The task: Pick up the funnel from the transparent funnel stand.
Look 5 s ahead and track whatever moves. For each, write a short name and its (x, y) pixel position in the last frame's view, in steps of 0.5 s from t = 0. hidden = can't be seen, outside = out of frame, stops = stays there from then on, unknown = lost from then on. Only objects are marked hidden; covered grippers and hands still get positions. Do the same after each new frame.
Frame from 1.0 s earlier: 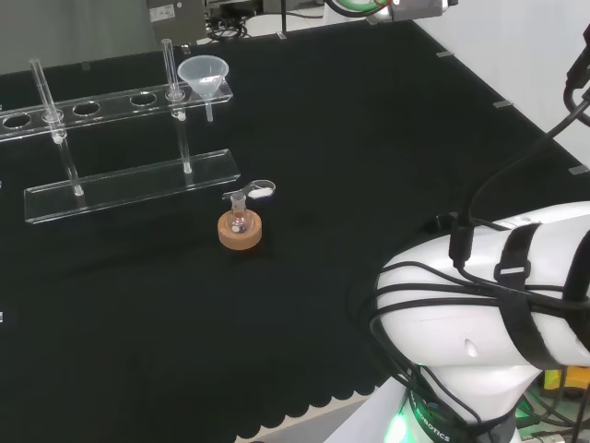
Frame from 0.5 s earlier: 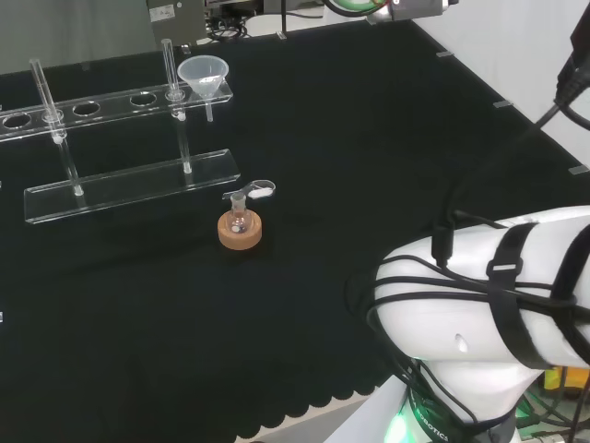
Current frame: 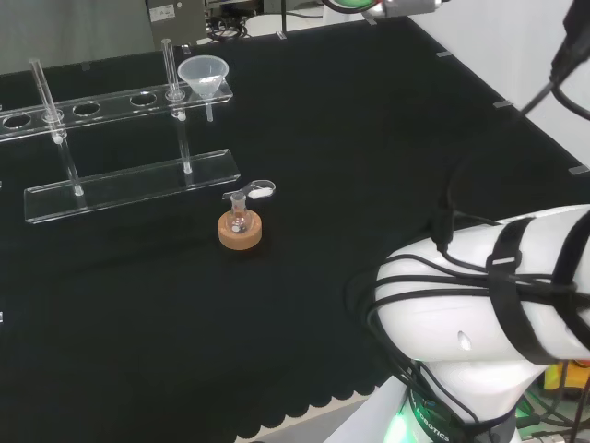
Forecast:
robot's hand: outside outside outside outside (196, 11) (191, 28) (180, 38) (176, 52) (175, 57) (176, 57) (175, 63)

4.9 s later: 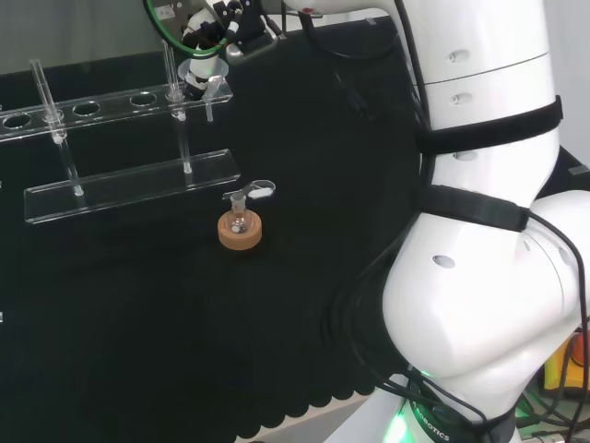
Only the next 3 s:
robot's hand: (176, 64) (174, 64) (176, 64) (174, 65) (178, 69) (189, 71) (193, 59)

